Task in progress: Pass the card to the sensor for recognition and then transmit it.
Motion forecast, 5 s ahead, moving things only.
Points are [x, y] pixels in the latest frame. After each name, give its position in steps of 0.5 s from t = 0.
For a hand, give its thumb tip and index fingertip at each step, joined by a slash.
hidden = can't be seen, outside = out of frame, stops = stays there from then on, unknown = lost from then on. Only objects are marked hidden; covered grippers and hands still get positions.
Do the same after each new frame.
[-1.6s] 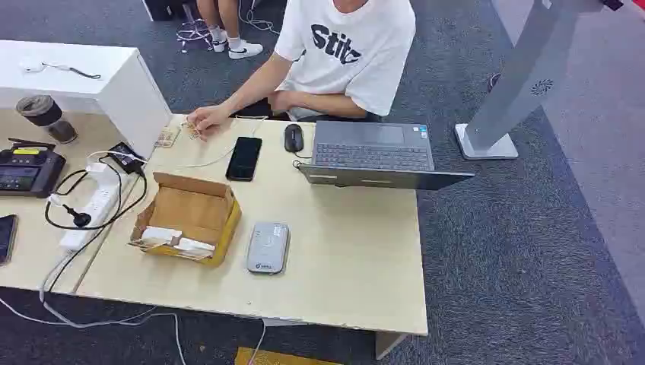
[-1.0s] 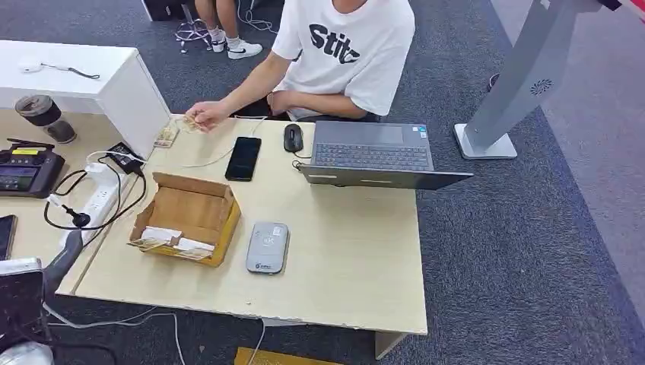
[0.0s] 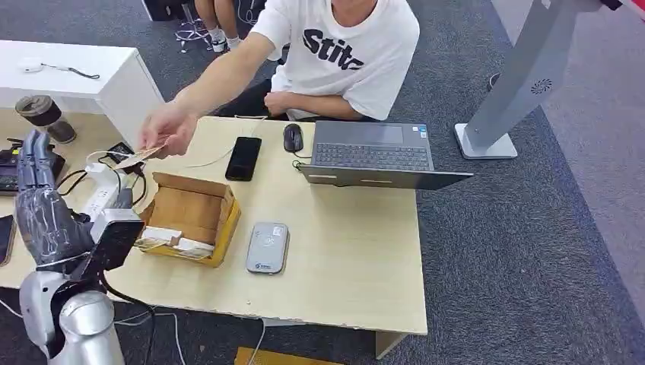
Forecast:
tan printed card: [139, 157] [143, 170] [147, 182] [151, 195] [186, 205] [228, 223] [240, 246] [239, 255] [223, 227] [199, 168] [199, 133]
tan printed card: [193, 254] [193, 254] [193, 254] [193, 254] hidden hidden [186, 224] [173, 228] [172, 229] hidden hidden
yellow cardboard box: [187, 220] [187, 220] [187, 220] [187, 220] [195, 206] [192, 195] [182, 194] [171, 197] stops
gray card reader: [268, 248] [268, 248] [268, 248] [268, 248] [268, 248] [268, 248] [268, 248] [274, 245] [261, 252] [234, 268] [233, 268]
five-fingered robot hand: [126, 191]/[44, 135] [133, 193]/[77, 153] [140, 196]/[110, 171] [147, 199]/[143, 189] [183, 210]/[182, 200] [223, 226]/[222, 216] [236, 250]/[237, 238] [236, 259]/[236, 247] [218, 231]/[220, 220] [190, 183]/[188, 166] [183, 177]/[172, 143]
human hand on the left: [160, 144]/[142, 148] [177, 153]/[159, 159] [193, 161]/[175, 170] [210, 169]/[192, 181] [211, 165]/[199, 167] [208, 155]/[195, 158] [199, 154]/[185, 158] [222, 164]/[209, 169] [270, 198]/[256, 209] [251, 206]/[233, 220] [207, 134]/[191, 143]

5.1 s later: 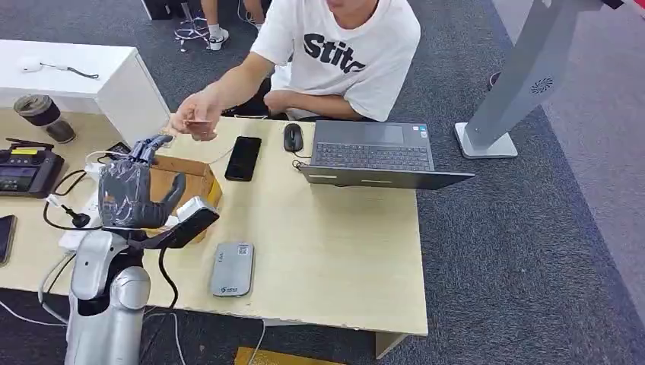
tan printed card: [199, 126] [200, 141] [202, 156] hidden hidden hidden hidden [203, 159] stops
tan printed card: hidden hidden [181, 241] [183, 250] [183, 251] [183, 251] [174, 262] [171, 263] hidden hidden hidden
yellow cardboard box: [169, 198] [173, 202] [176, 207] [180, 216] [180, 217] [180, 217] [169, 226] stops
five-fingered robot hand: [181, 175]/[168, 138] [174, 225]/[165, 176] [167, 274]/[162, 214] [145, 274]/[139, 215] [152, 272]/[151, 215] [160, 276]/[161, 219] [166, 280]/[168, 225] [170, 283]/[171, 232] [174, 273]/[176, 239] [178, 259]/[181, 247] [175, 257]/[178, 245]
human hand on the left: [198, 120]/[182, 128] [203, 143]/[186, 150] [209, 166]/[190, 172] [211, 180]/[192, 185] [211, 180]/[192, 185] [211, 180]/[192, 185] [203, 189]/[183, 194] [199, 190]/[180, 195] [198, 187]/[178, 192] stops

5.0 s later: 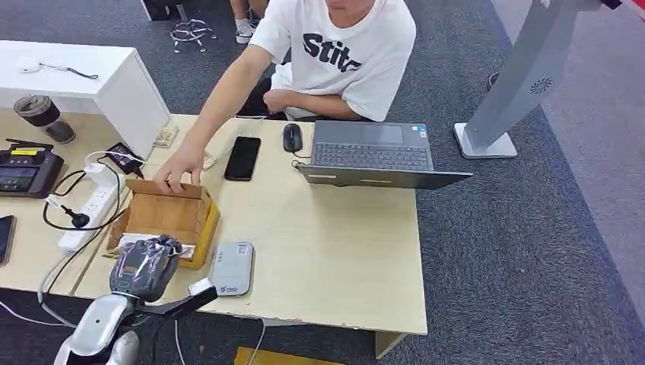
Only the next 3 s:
tan printed card: hidden hidden hidden [140, 192] [164, 164] [175, 142] [167, 137]
five-fingered robot hand: [175, 257]/[178, 245] [156, 241]/[160, 229] [143, 223]/[148, 213] [138, 205]/[143, 195] [138, 197]/[131, 157] [88, 237]/[71, 189] [19, 292]/[0, 260]
human hand on the left: [195, 185]/[176, 191] [157, 190]/[140, 200] [137, 194]/[123, 204] [136, 190]/[122, 193] [160, 159]/[148, 159] [177, 138]/[167, 139] [179, 135]/[168, 135]

